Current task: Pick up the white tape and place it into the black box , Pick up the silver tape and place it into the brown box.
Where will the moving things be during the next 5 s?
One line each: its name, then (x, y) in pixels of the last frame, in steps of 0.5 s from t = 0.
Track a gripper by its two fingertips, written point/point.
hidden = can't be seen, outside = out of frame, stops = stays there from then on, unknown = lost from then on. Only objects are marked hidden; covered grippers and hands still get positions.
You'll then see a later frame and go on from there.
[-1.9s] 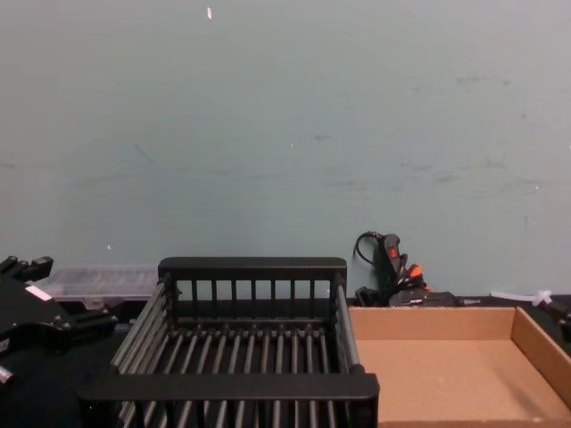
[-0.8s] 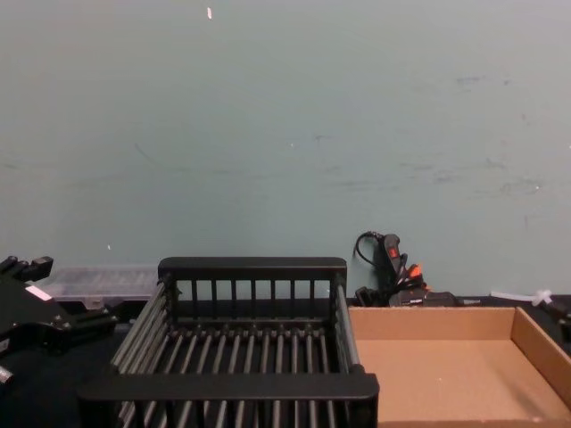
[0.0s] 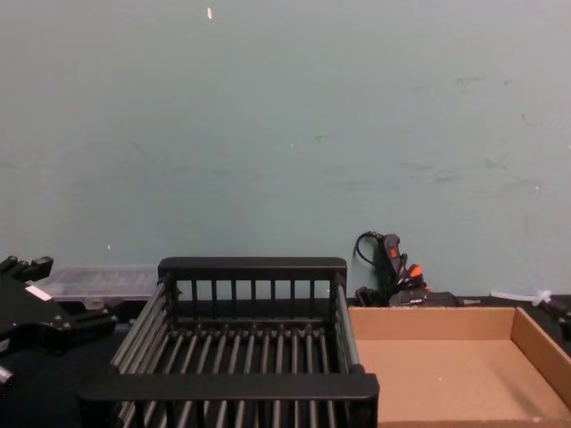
robot's right gripper: (554, 298)/outside (550, 300)/outside (545, 304)/outside (539, 363)/outside outside outside outside outside outside outside outside

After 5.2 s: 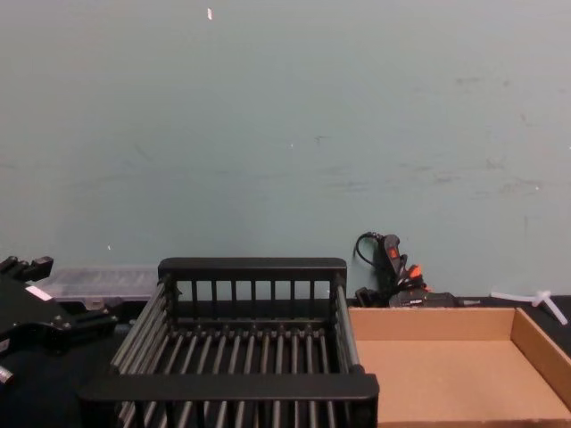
silver tape roll: hidden hidden (509, 415) (507, 335) (494, 289) (465, 306) (449, 342) (448, 360) stops
robot's right gripper: outside outside (524, 394)/(535, 389) (530, 297)/(541, 292) (504, 249)/(515, 243) (474, 280)/(483, 275) (456, 306)/(466, 301) (448, 308)/(471, 296) (436, 315)/(483, 288) (433, 316)/(486, 286) (447, 301)/(503, 272)

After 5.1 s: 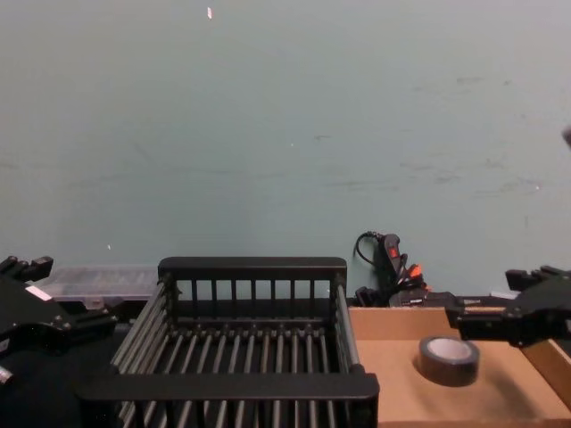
robot's right gripper: (451, 305)/(508, 274) (443, 345)/(504, 311) outside/(479, 404) outside outside outside outside outside outside outside outside

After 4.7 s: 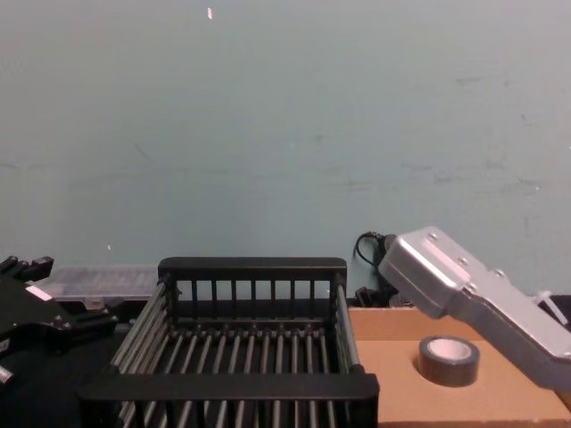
white tape roll: hidden hidden hidden hidden hidden hidden (312, 426) (335, 394) (348, 319) (318, 274) (271, 267)
robot's right gripper: outside outside outside outside outside outside outside (364, 384)/(372, 379) (381, 269)/(389, 265) (347, 225)/(353, 221) (296, 233)/(302, 229)

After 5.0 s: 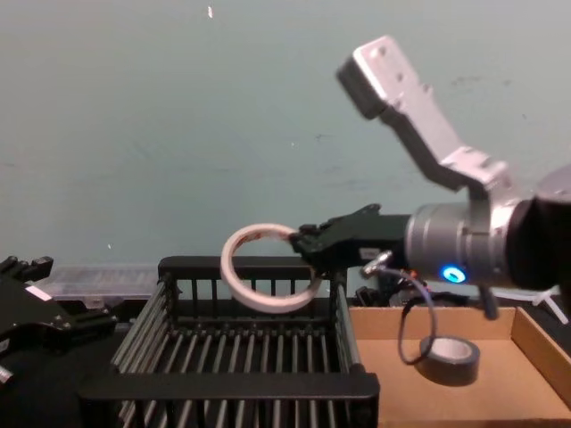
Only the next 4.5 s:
white tape roll: (271, 267) (259, 307) (264, 351) (264, 355) stops
robot's right gripper: (296, 233)/(302, 229) (282, 271)/(288, 267) (277, 271)/(290, 262) (263, 279)/(300, 253) (256, 283)/(308, 248) (313, 248)/(367, 215) (426, 259)/(485, 226) (465, 315)/(529, 284) (470, 321)/(535, 291) (469, 321)/(533, 290)

